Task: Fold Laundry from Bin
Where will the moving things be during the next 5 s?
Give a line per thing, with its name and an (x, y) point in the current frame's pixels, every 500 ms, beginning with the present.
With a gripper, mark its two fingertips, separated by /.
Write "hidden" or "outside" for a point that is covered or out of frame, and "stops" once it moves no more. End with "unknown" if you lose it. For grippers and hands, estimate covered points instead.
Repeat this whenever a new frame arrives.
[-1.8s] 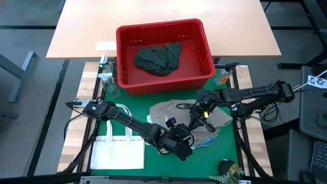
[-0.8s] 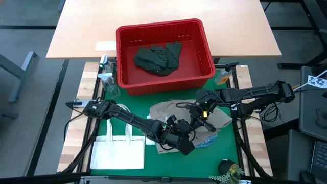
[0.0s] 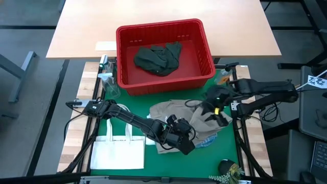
beige garment: (184, 123) (184, 123) (184, 123) (184, 123) (184, 123) (184, 123) (183, 123) (182, 123) (181, 123) (177, 125) (172, 131)
robot's left gripper: (190, 131)/(191, 131) (190, 130)/(191, 130) (190, 129)/(191, 130) (190, 129)/(191, 130) (190, 129)/(191, 130) (190, 129)/(191, 130) (190, 129)/(191, 130) (192, 134)/(192, 134) (191, 141)/(192, 141) (183, 150)/(183, 151) (169, 155)/(170, 155)
robot's right gripper: (204, 123)/(201, 117) (220, 123)/(219, 117) (229, 131)/(228, 125) (226, 131)/(225, 125) (222, 133)/(221, 127) (218, 133)/(218, 127) (216, 130)/(216, 127) (219, 120)/(219, 119) (209, 101)/(209, 100) (186, 108)/(186, 108) (168, 116)/(168, 116)

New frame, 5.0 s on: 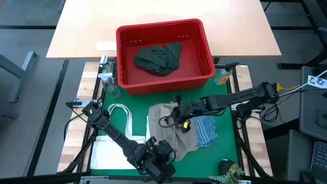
beige garment: (172, 131) (170, 132) (170, 132) (170, 132) (169, 132) (169, 131) (165, 130) stops
robot's left gripper: (169, 155)/(170, 155) (162, 156)/(162, 156) (155, 157)/(158, 162) (150, 162)/(153, 167) (153, 157)/(156, 162) (155, 153)/(157, 158) (153, 150)/(155, 154) (158, 131)/(161, 135) (156, 121)/(160, 125) (145, 119)/(147, 123) (138, 123)/(140, 127)
robot's right gripper: (168, 116)/(168, 116) (163, 117)/(163, 117) (163, 117)/(163, 117) (161, 117)/(161, 116) (157, 114)/(157, 108) (159, 119)/(158, 112) (159, 110)/(159, 103) (160, 114)/(159, 107) (162, 114)/(160, 107) (161, 112)/(160, 105) (161, 102)/(162, 96)

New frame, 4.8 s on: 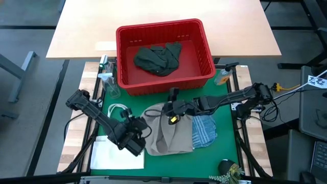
robot's left gripper: (138, 121)/(140, 125) (138, 117)/(142, 120) (150, 108)/(154, 109) (155, 110)/(159, 112) (155, 111)/(158, 112) (155, 112)/(155, 112) (140, 120)/(140, 120) (139, 122)/(139, 122) (139, 122)/(139, 122) stops
robot's right gripper: (161, 106)/(161, 100) (161, 102)/(162, 96) (160, 105)/(161, 99) (158, 106)/(158, 100) (157, 107)/(157, 100) (160, 106)/(160, 99) (184, 108)/(184, 101) (189, 118)/(188, 112) (184, 121)/(184, 115) (184, 117)/(184, 116) (184, 117)/(184, 116)

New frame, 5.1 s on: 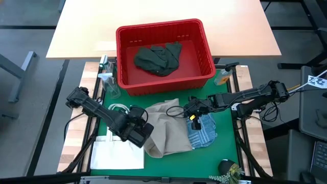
beige garment: (164, 128) (164, 128) (164, 127) (163, 124) (162, 120) (162, 117) stops
blue striped cloth: (201, 127) (201, 127) (201, 127) (200, 125) (200, 122) stops
robot's left gripper: (139, 119)/(142, 120) (163, 124)/(165, 126) (187, 141)/(187, 141) (185, 145)/(185, 145) (182, 144)/(182, 144) (181, 145)/(181, 145) (179, 145)/(179, 145) (167, 138)/(167, 138) (158, 144)/(161, 146) (151, 145)/(155, 148) (153, 143)/(156, 145)
robot's right gripper: (184, 117)/(184, 116) (184, 117)/(184, 117) (184, 117)/(184, 117) (183, 115)/(183, 115) (181, 103)/(181, 102) (181, 99)/(181, 99) (181, 100)/(181, 95) (182, 99)/(182, 92) (191, 103)/(190, 96) stops

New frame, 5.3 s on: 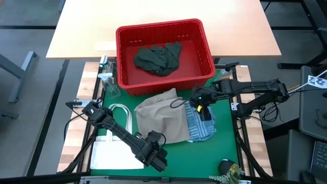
robot's left gripper: (151, 144)/(151, 144) (149, 145)/(149, 145) (147, 148)/(147, 148) (146, 150)/(148, 153) (147, 142)/(150, 144) (147, 126)/(150, 130) (126, 118)/(129, 118) (142, 117)/(144, 118) (144, 123)/(146, 124) (145, 119)/(147, 120) (150, 119)/(152, 121)
robot's right gripper: (194, 111)/(193, 105) (187, 134)/(184, 127) (190, 133)/(188, 126) (193, 134)/(191, 128) (194, 134)/(192, 127) (197, 131)/(194, 124) (197, 130)/(194, 123) (195, 126)/(193, 119) stops

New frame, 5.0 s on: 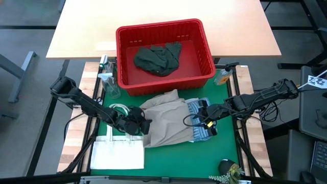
robot's left gripper: (150, 119)/(152, 121) (150, 115)/(150, 115) (143, 112)/(143, 112) (139, 111)/(139, 112) (136, 118)/(139, 120) (137, 120)/(140, 122) (147, 115)/(149, 118) (150, 116)/(152, 119) (150, 116)/(153, 119) (150, 116)/(153, 119) (153, 113)/(156, 116)
robot's right gripper: (195, 126)/(193, 119) (194, 126)/(192, 118) (186, 126)/(184, 119) (186, 124)/(185, 117) (188, 122)/(187, 115) (188, 118)/(189, 112) (186, 113)/(188, 109) (181, 116)/(184, 112) (179, 115)/(181, 112) (176, 114)/(176, 113) (176, 110)/(176, 110)

